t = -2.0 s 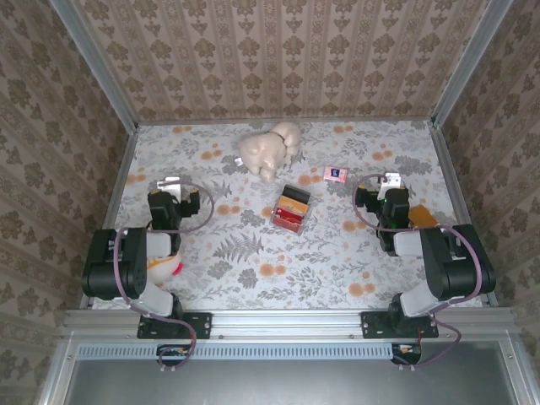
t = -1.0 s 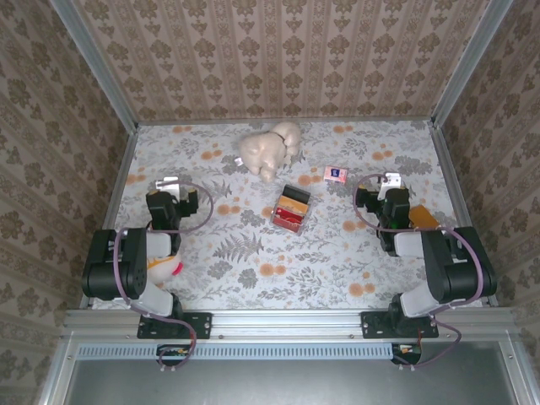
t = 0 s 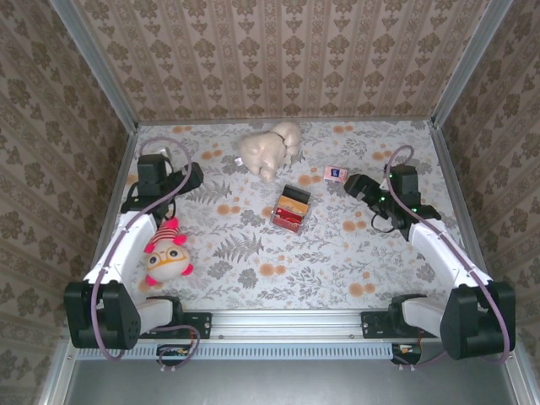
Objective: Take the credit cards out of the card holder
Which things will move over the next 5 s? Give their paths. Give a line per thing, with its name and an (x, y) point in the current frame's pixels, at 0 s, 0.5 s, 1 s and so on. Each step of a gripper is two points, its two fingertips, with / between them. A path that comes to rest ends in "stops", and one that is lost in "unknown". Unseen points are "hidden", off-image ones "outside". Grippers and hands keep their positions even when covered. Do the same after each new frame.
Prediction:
orange card holder: hidden hidden (424, 221) (424, 221) (424, 221) (423, 221) (420, 220) (400, 217) (376, 217) (361, 219) (353, 221)
clear tray with cards: (291, 208) (283, 205) (276, 201) (269, 199) stops
robot's left gripper: (166, 180)/(194, 170) (191, 189)/(219, 182) (204, 191)/(231, 185) (205, 192)/(232, 186) (205, 191)/(232, 185) (208, 184)/(235, 177) (211, 184)/(238, 178) (216, 177)/(243, 172) (218, 178)/(245, 173) (222, 182)/(248, 176) (234, 189)/(260, 184)
robot's right gripper: (348, 184)/(369, 199) (300, 208)/(320, 221) (282, 194)/(300, 207) (275, 185)/(291, 198) (364, 172)/(386, 190) (413, 198)/(432, 221) (415, 203)/(431, 227) (400, 199)/(415, 221) (364, 199)/(381, 221) (368, 195)/(387, 213) (344, 215)/(364, 230)

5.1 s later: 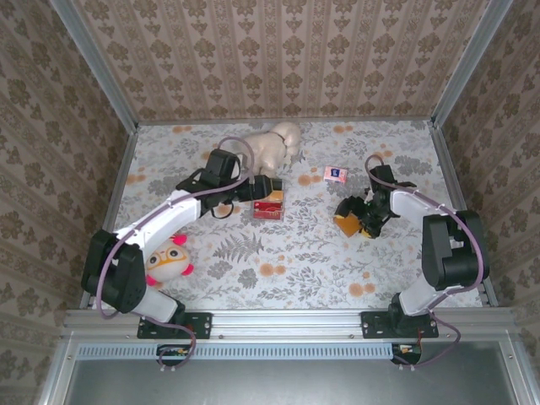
orange card holder: (352, 221) (347, 219) (342, 216) (338, 214) (337, 214) (331, 213) (306, 213) (297, 222) (298, 225) stops
robot's left gripper: (241, 191)/(267, 187) (281, 193)/(304, 192) (313, 207)/(328, 205) (321, 216)/(332, 214) (322, 220)/(332, 217) (324, 216)/(326, 215) (295, 208)/(298, 209) (286, 221)/(287, 222) (296, 225)/(312, 231) (256, 206)/(277, 206) (214, 211)/(243, 206)
robot's right gripper: (339, 217)/(360, 231) (352, 214)/(365, 223) (346, 208)/(355, 214) (343, 209)/(350, 214) (342, 209)/(348, 213) (341, 205)/(350, 212) (355, 191)/(372, 203) (378, 202)/(394, 218) (382, 207)/(397, 223) (313, 209)/(324, 214) (282, 223)/(292, 226)

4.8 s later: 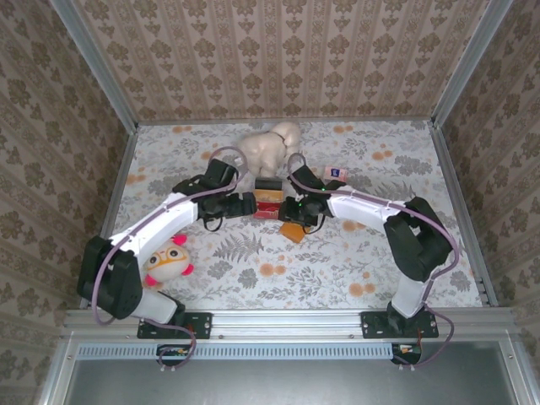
orange card holder: (298, 227) (300, 230) (311, 235) (310, 236) (302, 242) (300, 242) (298, 242) (298, 241) (299, 239) (299, 236) (297, 233)
robot's left gripper: (222, 213)/(250, 208) (214, 209)/(243, 204) (238, 220)/(263, 213) (261, 227)/(279, 221) (281, 241)/(295, 235) (283, 243)/(294, 238) (284, 243)/(293, 239) (285, 242)/(292, 238) (286, 237)/(291, 235) (288, 235)/(290, 234) (288, 230)/(288, 230)
robot's right gripper: (283, 218)/(293, 221) (286, 230)/(297, 231) (310, 225)/(326, 228) (313, 227)/(326, 230) (304, 234)/(316, 237) (303, 239)/(314, 241) (300, 238)/(311, 241) (300, 238)/(311, 241) (300, 236)/(310, 240) (300, 235)/(310, 238) (298, 229)/(309, 232)

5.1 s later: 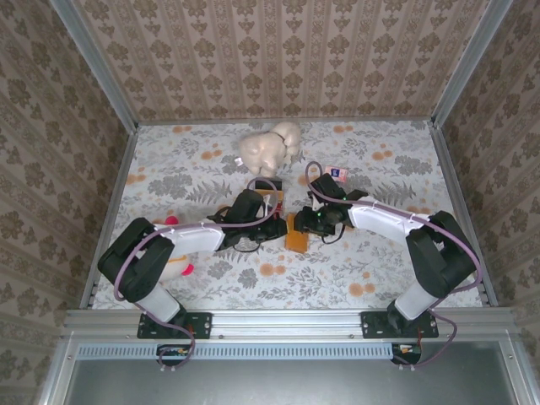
orange card holder: (297, 233) (297, 236) (296, 236) (297, 236) (295, 237) (294, 240) (297, 240) (303, 235) (304, 234) (310, 233) (312, 233)
robot's left gripper: (287, 230)/(287, 230) (288, 233)/(288, 233) (287, 232)/(287, 232) (287, 232)/(287, 232) (285, 234)/(286, 234) (277, 230)/(291, 228) (252, 220)/(280, 218) (244, 220)/(272, 217) (247, 217)/(274, 214) (252, 216)/(278, 213) (278, 226)/(297, 224)
robot's right gripper: (296, 229)/(307, 231) (296, 232)/(304, 234) (298, 235)/(304, 236) (305, 234)/(306, 234) (317, 238)/(319, 239) (310, 237)/(315, 238) (315, 234)/(316, 234) (311, 225)/(312, 225) (311, 219)/(312, 219) (321, 218)/(323, 218) (344, 228)/(345, 229)

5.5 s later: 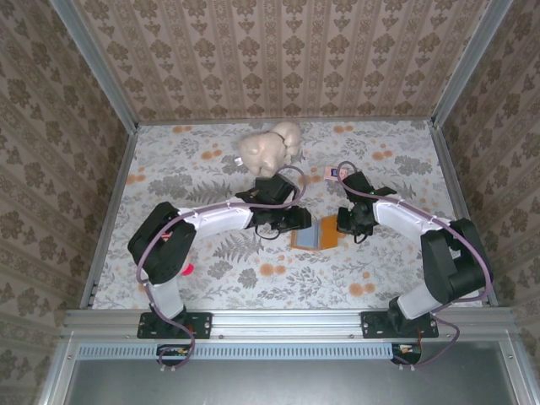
orange card holder: (314, 234) (312, 234) (311, 234) (309, 234) (299, 239) (286, 242) (287, 241) (288, 241) stops
robot's left gripper: (298, 227)/(309, 225) (291, 234)/(303, 232) (293, 234)/(304, 232) (304, 232)/(311, 230) (297, 237)/(298, 237) (286, 243)/(286, 243) (291, 241)/(293, 240) (294, 239)/(303, 237) (296, 237)/(309, 235) (295, 227)/(309, 223) (304, 229)/(315, 226)
robot's right gripper: (344, 230)/(346, 231) (341, 231)/(342, 231) (340, 232)/(342, 232) (337, 231)/(338, 232) (327, 234)/(331, 235) (325, 220)/(334, 222) (314, 228)/(315, 229) (311, 229)/(314, 231) (320, 223)/(326, 225) (317, 210)/(324, 212) (319, 211)/(324, 212)

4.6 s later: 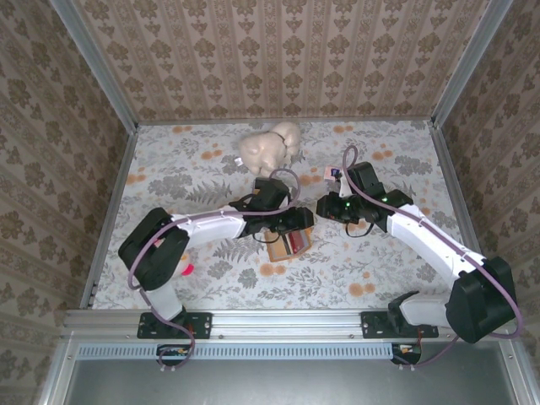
red credit card: (296, 240) (298, 240) (296, 240) (296, 240) (297, 240) (298, 240) (300, 240) (300, 240) (295, 240) (281, 241) (266, 216)
robot's left gripper: (299, 226)/(312, 223) (304, 227)/(314, 224) (298, 225)/(304, 223) (284, 227)/(292, 224) (290, 237)/(292, 235) (287, 240)/(292, 237) (287, 239)/(293, 236) (289, 239)/(293, 237) (289, 239)/(290, 239) (276, 239)/(276, 239) (262, 215)/(262, 215)
robot's right gripper: (318, 210)/(324, 212) (318, 212)/(322, 214) (308, 227)/(310, 227) (299, 234)/(301, 234) (301, 237)/(304, 237) (303, 235)/(309, 235) (305, 238)/(310, 238) (304, 238)/(309, 239) (304, 238)/(310, 239) (306, 237)/(311, 238) (304, 224)/(314, 226)

